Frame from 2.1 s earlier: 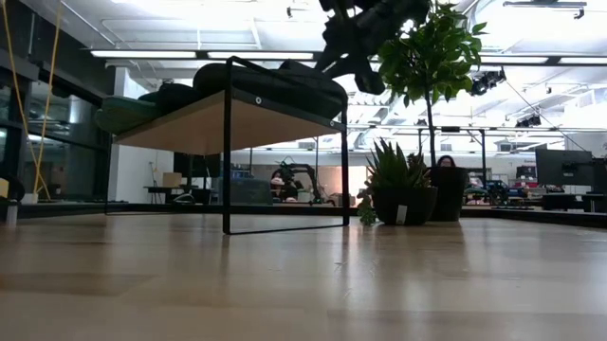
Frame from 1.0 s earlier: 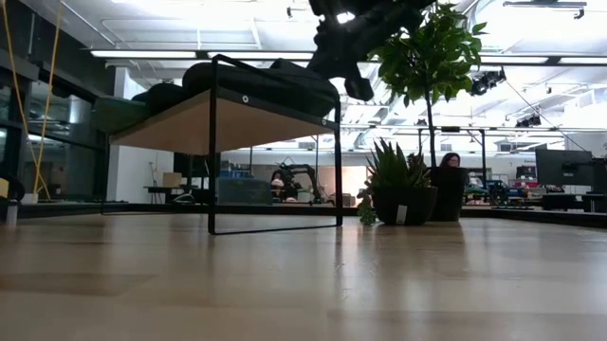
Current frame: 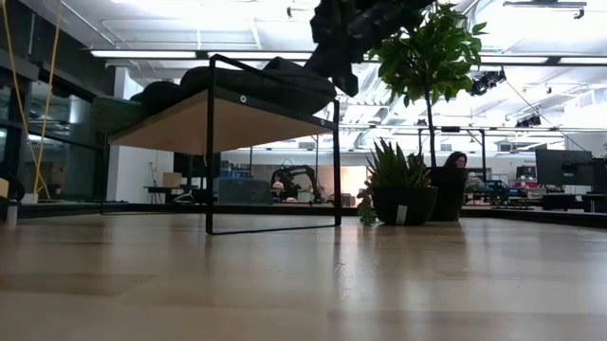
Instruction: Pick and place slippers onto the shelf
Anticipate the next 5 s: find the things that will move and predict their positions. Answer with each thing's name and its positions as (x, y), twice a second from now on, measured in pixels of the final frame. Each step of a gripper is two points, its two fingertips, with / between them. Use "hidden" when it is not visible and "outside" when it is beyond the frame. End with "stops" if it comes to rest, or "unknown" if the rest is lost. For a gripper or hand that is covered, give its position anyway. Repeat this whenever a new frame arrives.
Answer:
robot's right gripper: (302, 77)/(302, 77) (298, 72)/(298, 72) (303, 77)/(303, 77) (305, 75)/(306, 78) (307, 76)/(309, 84) (312, 93)/(321, 103) (331, 120)/(339, 125) (325, 123)/(333, 128) (332, 104)/(340, 109) (399, 23)/(401, 31) outside

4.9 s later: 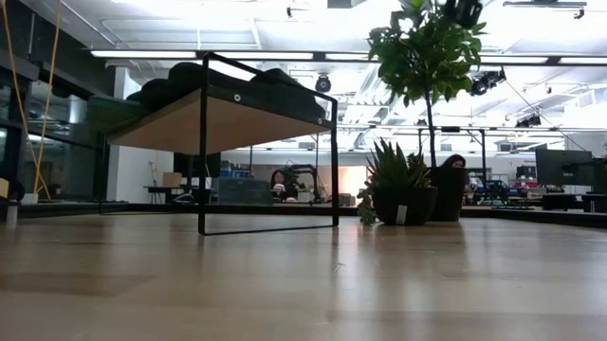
robot's left gripper: outside outside outside (151, 10)/(151, 10) (143, 12)/(143, 12) (145, 31)/(145, 31) (143, 51)/(143, 51) (141, 52)/(141, 52) stops
robot's right gripper: outside outside outside outside (446, 2)/(446, 2) (447, 5)/(447, 5) (447, 5)/(447, 5) (448, 7)/(448, 7) outside outside outside

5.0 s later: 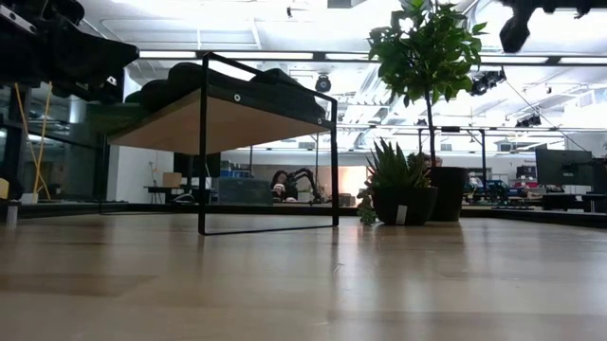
robot's right gripper: outside (469, 17)/(469, 17) (463, 44)/(463, 44) (461, 53)/(461, 53) (459, 68)/(459, 68) (458, 78)/(458, 78) (460, 117)/(460, 117) (461, 120)/(461, 120) stops

